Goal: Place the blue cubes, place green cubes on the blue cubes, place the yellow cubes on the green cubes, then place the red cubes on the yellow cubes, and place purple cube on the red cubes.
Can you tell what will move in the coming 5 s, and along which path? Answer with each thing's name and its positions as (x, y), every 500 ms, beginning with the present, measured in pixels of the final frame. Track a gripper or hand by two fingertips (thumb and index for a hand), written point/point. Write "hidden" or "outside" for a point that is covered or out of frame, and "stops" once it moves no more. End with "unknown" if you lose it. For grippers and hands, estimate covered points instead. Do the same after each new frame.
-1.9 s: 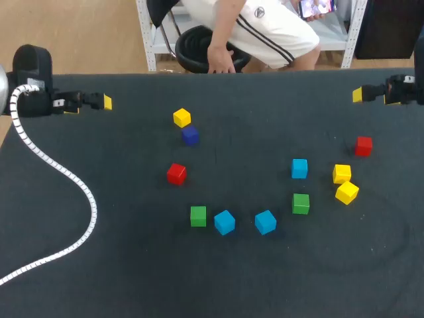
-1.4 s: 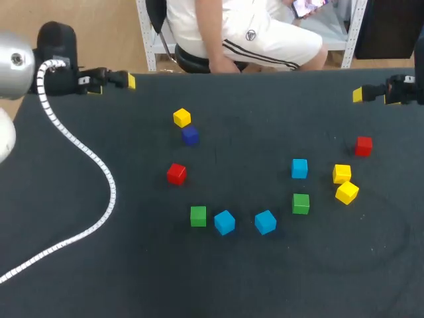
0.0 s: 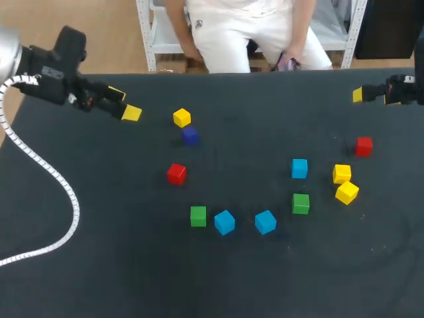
human hand on the left: (203, 61)/(197, 64) (192, 49)/(187, 54) (182, 37)/(176, 43) outside outside outside outside outside outside outside outside
robot's left gripper: (122, 100)/(137, 115) (122, 100)/(135, 115) (166, 103)/(173, 130) (173, 122)/(164, 151) (172, 113)/(170, 137) (176, 115)/(182, 140) (196, 115)/(195, 142) (196, 117)/(193, 142) (191, 114)/(191, 140) stops

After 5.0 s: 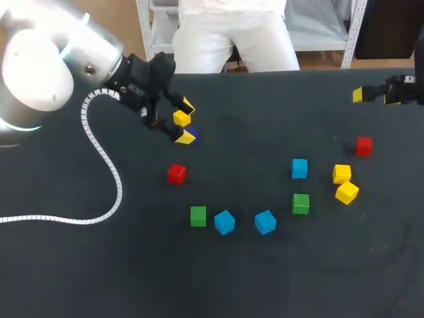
robot's right gripper: (356, 99)/(386, 101) (319, 133)/(345, 115) (293, 163)/(313, 135) (294, 159)/(312, 133) (279, 200)/(282, 163) (298, 231)/(281, 191) (292, 226)/(270, 190) (291, 240)/(266, 205) (294, 240)/(271, 205) (287, 235)/(264, 202) (279, 233)/(257, 202)

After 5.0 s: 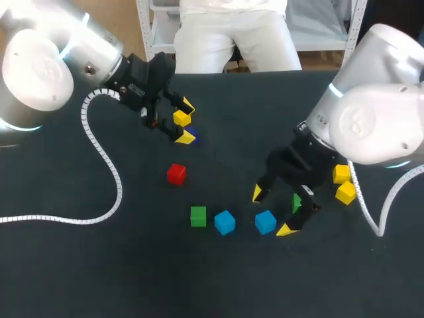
light blue cube: (266, 222) (266, 222) (265, 221) (259, 215) (259, 215) (259, 215) (262, 217) (268, 208) (271, 203) (268, 198) (256, 183)
robot's right gripper: (279, 233)/(257, 202) (277, 231)/(256, 200) (271, 226)/(256, 202) (265, 222)/(257, 209) (271, 231)/(250, 201) (265, 220)/(257, 206) (266, 225)/(261, 214) (272, 209)/(269, 197) (276, 207)/(273, 194) (274, 206)/(271, 193) (262, 185)/(259, 173)

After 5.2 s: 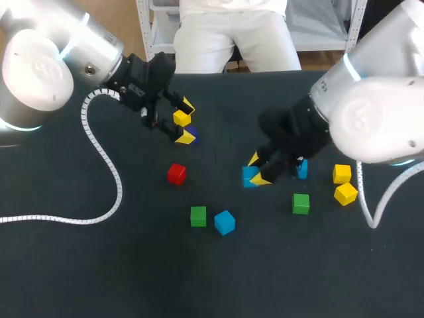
light blue cube: (251, 177) (245, 169) (242, 163) (239, 158) (238, 157) stops
robot's right gripper: (255, 181)/(253, 170) (247, 174)/(246, 163) (245, 166)/(244, 156) (241, 160)/(241, 151) (241, 161)/(240, 152) (239, 159)/(238, 150) (237, 158)/(236, 149) (238, 160)/(237, 151) (239, 159)/(238, 151) (238, 160)/(237, 152) (238, 162)/(237, 147)

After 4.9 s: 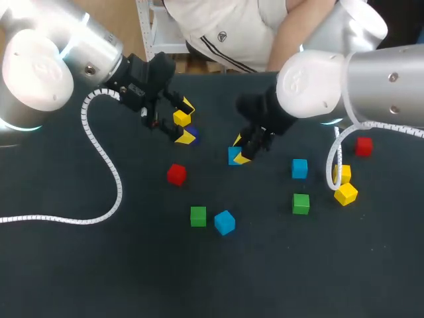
human hand on the left: outside outside outside (254, 2)/(255, 8) (254, 2)/(255, 9) (254, 3)/(255, 9) (253, 2)/(254, 9) (252, 2)/(254, 8) (252, 2)/(255, 8) (249, 3)/(252, 9) (239, 4)/(244, 12)
robot's right gripper: (238, 161)/(237, 149) (243, 161)/(242, 136) (265, 155)/(261, 128) (294, 164)/(289, 135) (314, 177)/(307, 148) (314, 178)/(308, 151) (307, 182)/(303, 155) (302, 182)/(299, 155) (302, 182)/(299, 155) (305, 179)/(303, 152) (306, 175)/(303, 148)

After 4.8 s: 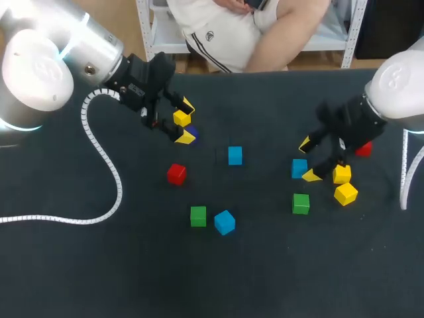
light blue cube: (299, 168) (299, 168) (299, 166) (298, 164) (297, 162) (297, 162) (296, 161) (297, 161) (286, 163) (276, 164) (270, 162)
human hand on the left: (244, 3)/(248, 10) (231, 6)/(237, 16) (230, 6)/(235, 16) (229, 6)/(234, 16) (229, 7)/(233, 16) (236, 31)/(235, 44) (249, 42)/(245, 58) (270, 36)/(268, 52) (266, 47)/(261, 65) (259, 46)/(256, 66) (257, 45)/(254, 59)
robot's right gripper: (306, 177)/(303, 151) (300, 175)/(297, 149) (298, 171)/(295, 155) (303, 177)/(298, 152) (299, 169)/(294, 148) (301, 168)/(297, 151) (297, 166)/(295, 157) (299, 165)/(297, 155) (289, 165)/(288, 155) (276, 169)/(275, 159) (273, 166)/(271, 156)

